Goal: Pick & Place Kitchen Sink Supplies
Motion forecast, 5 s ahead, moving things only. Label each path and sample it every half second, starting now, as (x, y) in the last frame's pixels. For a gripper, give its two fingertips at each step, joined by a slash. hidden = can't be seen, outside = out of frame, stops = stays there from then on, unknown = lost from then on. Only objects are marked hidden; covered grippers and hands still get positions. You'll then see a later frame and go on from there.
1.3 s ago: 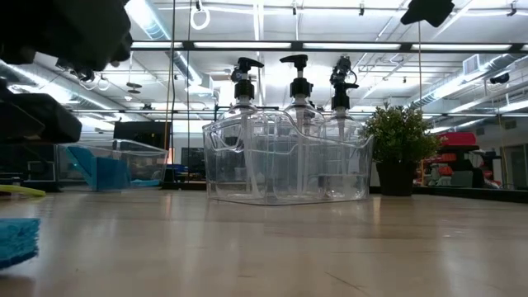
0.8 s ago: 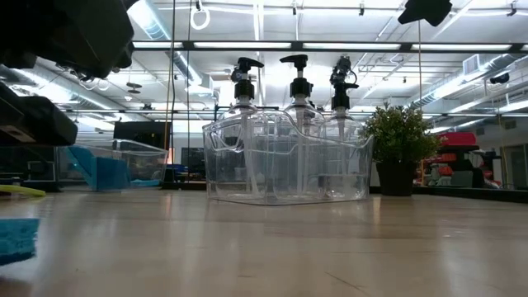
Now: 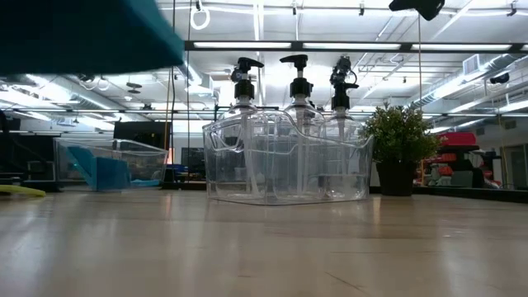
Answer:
blue sponge: (78, 33) (104, 38) (131, 42) (157, 47) (147, 63) (137, 79) (133, 96) (118, 154) (116, 172) stops
robot's left gripper: (33, 64)/(32, 64) (156, 34)/(156, 34) (174, 20)/(174, 20) (148, 45)/(148, 45) (136, 72)/(136, 72) (126, 78)/(126, 78) (122, 91)/(122, 91) (115, 99)/(122, 104) (122, 98)/(136, 103) (129, 72)/(141, 72) (82, 88)/(98, 89)
robot's right gripper: outside/(392, 9) outside outside outside/(382, 3) (379, 2)/(375, 13) (355, 32)/(354, 37) (333, 42)/(333, 48) (329, 39)/(329, 44) (331, 42)/(331, 48) (332, 42)/(331, 48) (329, 35)/(328, 41)

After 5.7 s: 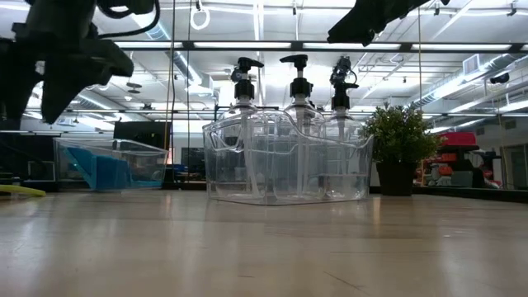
yellow-green dish brush: (12, 190) (12, 190) (11, 190) (10, 191) (11, 190) (10, 190) (15, 190) (61, 150) (116, 99) (170, 67) (212, 53)
robot's left gripper: (15, 117)/(48, 121) outside/(4, 143) outside outside outside outside outside outside (98, 110)/(105, 109) (177, 70)/(181, 69) (221, 55)/(225, 53)

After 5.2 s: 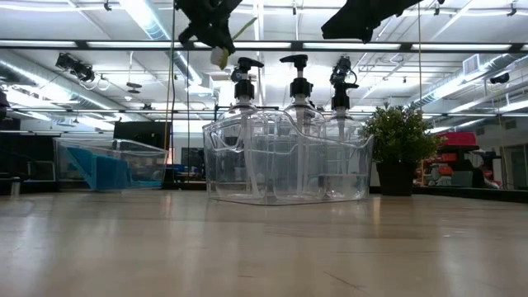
yellow-green dish brush: (229, 47) (250, 66) (271, 99) (279, 138) (282, 178) stops
robot's left gripper: (230, 54)/(234, 53) (250, 70)/(252, 68) (276, 106)/(279, 103) (285, 109)/(288, 105) (281, 107)/(287, 100) (286, 56)/(286, 55) (285, 47)/(285, 47) (279, 32)/(279, 32) (239, 18)/(239, 18) (223, 15)/(223, 15) (222, 13)/(222, 13)
robot's right gripper: (322, 30)/(324, 37) (324, 38)/(327, 44) (326, 42)/(330, 47) (326, 43)/(331, 48) (327, 43)/(331, 49) (329, 47)/(332, 53) (329, 50)/(329, 50) (345, 43)/(345, 43) (361, 34)/(361, 34) (366, 35)/(366, 35) (389, 40)/(389, 40)

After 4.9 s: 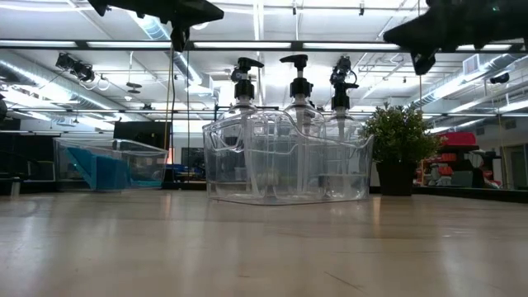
robot's left gripper: (223, 15)/(223, 15) (223, 14)/(223, 13) (221, 11)/(221, 11) (220, 7)/(220, 7) (218, 3)/(218, 3) outside outside outside outside outside (193, 3)/(193, 3)
robot's right gripper: (384, 36)/(384, 36) (403, 50)/(403, 50) (414, 62)/(414, 62) (415, 84)/(415, 84) (416, 108)/(416, 108) (416, 109)/(416, 109) (420, 80)/(420, 80) (423, 67)/(423, 68) stops

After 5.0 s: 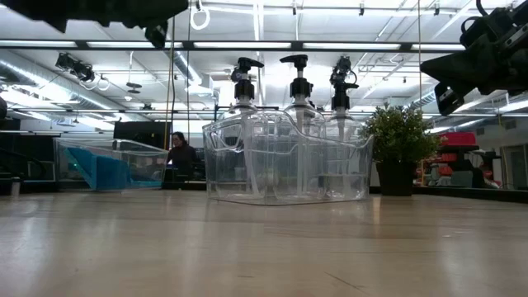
robot's left gripper: (190, 3)/(190, 3) (148, 44)/(148, 44) (141, 36)/(141, 36) (132, 41)/(132, 41) (121, 61)/(121, 61) (126, 68)/(125, 67) (128, 63)/(125, 61) stops

